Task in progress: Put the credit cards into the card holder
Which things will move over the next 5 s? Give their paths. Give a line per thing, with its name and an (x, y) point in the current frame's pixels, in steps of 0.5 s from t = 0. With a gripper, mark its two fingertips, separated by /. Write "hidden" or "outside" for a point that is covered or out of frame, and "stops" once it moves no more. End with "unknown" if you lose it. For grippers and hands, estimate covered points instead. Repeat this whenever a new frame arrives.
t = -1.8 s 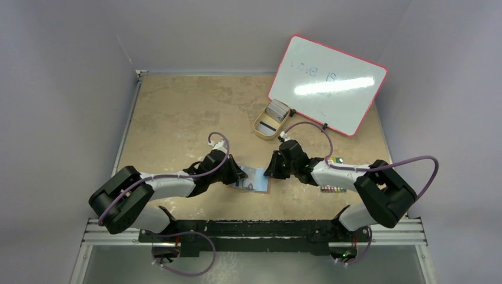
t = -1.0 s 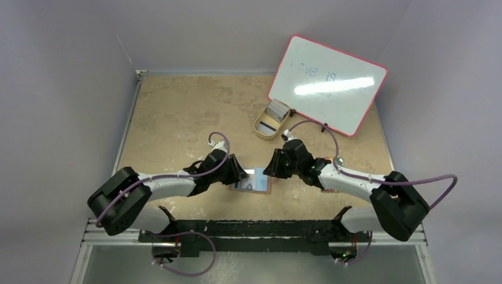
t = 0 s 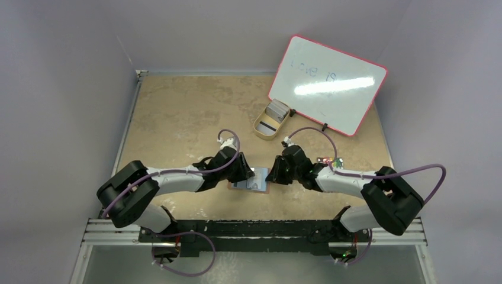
robot's left gripper: (248, 175)/(254, 174) (249, 175)/(255, 174) (254, 176)/(259, 175) (244, 175)/(251, 174) (228, 177)/(237, 174) (231, 180)/(234, 179) (234, 179)/(235, 178) (234, 177)/(238, 176) (224, 170)/(233, 167) (222, 159)/(231, 157) (213, 158)/(228, 157)
robot's right gripper: (266, 179)/(268, 179) (266, 179)/(268, 179) (265, 178)/(268, 178) (264, 176)/(268, 177) (260, 177)/(265, 178) (257, 175)/(263, 177) (250, 174)/(255, 176) (246, 172)/(251, 174) (244, 152)/(251, 152) (267, 112)/(277, 110) (272, 115)/(281, 110)

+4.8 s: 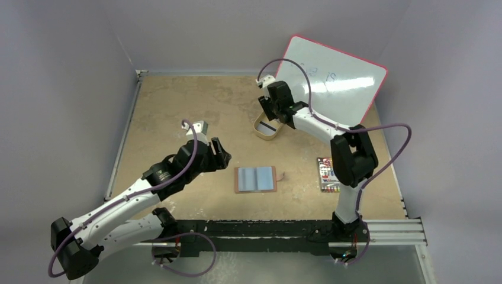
silver patterned credit card: hidden hidden hidden hidden hidden (266, 115) (262, 145) (259, 167) (259, 176) stops
robot's left gripper: (216, 157)/(230, 156) (211, 157)/(226, 157) (210, 157)/(226, 156) (211, 157)/(227, 156) (213, 158)/(228, 157) (217, 167)/(229, 164) (225, 173)/(235, 170) (231, 177)/(236, 176) (235, 179)/(237, 178) stops
robot's right gripper: (270, 112)/(279, 106) (276, 115)/(283, 109) (279, 112)/(282, 109) (279, 111)/(280, 110) (279, 109)/(279, 109) (272, 110)/(272, 110) (266, 149)/(266, 149) (262, 172)/(262, 172) (265, 178)/(265, 178) stops

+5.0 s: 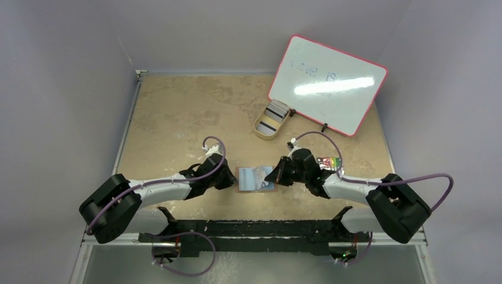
silver patterned credit card: (263, 177) (260, 177) (258, 179) (256, 179) (250, 180) stops
robot's left gripper: (236, 180)/(237, 180) (237, 180)/(237, 180) (238, 181)/(238, 180) (238, 181)/(239, 181) (238, 181)/(239, 181) (234, 176)/(240, 174) (222, 158)/(238, 156) (211, 156)/(229, 155) stops
robot's right gripper: (265, 178)/(265, 178) (262, 180)/(262, 180) (257, 182)/(260, 183) (260, 180)/(264, 181) (250, 180)/(254, 180) (251, 172)/(258, 171) (273, 125)/(283, 122) (277, 117)/(288, 110) (278, 112)/(287, 105) (278, 112)/(284, 107) (278, 111)/(282, 108)

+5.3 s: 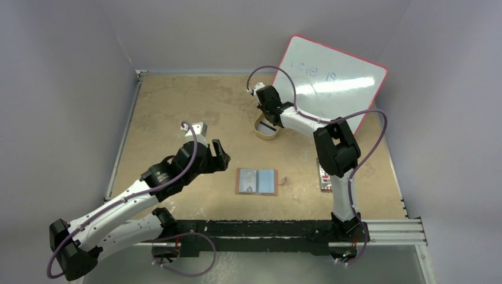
silver card with black stripe: hidden hidden hidden (269, 108) (270, 112) (259, 130) (252, 142) (251, 148) (250, 168) (255, 181) (255, 182)
robot's left gripper: (212, 158)/(229, 157) (211, 158)/(229, 156) (211, 158)/(228, 156) (213, 159)/(229, 157) (221, 159)/(235, 156) (236, 145)/(245, 141) (244, 137)/(247, 136) (244, 138)/(245, 138) (248, 162)/(249, 162) (254, 173)/(255, 173) (253, 175)/(253, 175)
robot's right gripper: (279, 111)/(281, 109) (279, 109)/(280, 108) (280, 104)/(281, 104) (276, 111)/(276, 111) (272, 113)/(272, 113) (261, 134)/(261, 134) (261, 144)/(261, 144) (263, 149)/(265, 149) (270, 161)/(275, 163) (271, 171)/(277, 172) (270, 175)/(273, 176)

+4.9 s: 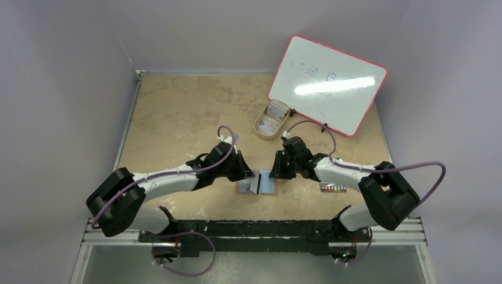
robot's left gripper: (253, 175)/(254, 175) (251, 176)/(251, 176) (252, 176)/(252, 176) (249, 176)/(250, 175) (250, 174)/(250, 174) (253, 174)/(253, 174) (249, 175)/(254, 173) (251, 175)/(257, 173) (257, 177)/(263, 175) (260, 177)/(266, 174) (245, 178)/(251, 176)

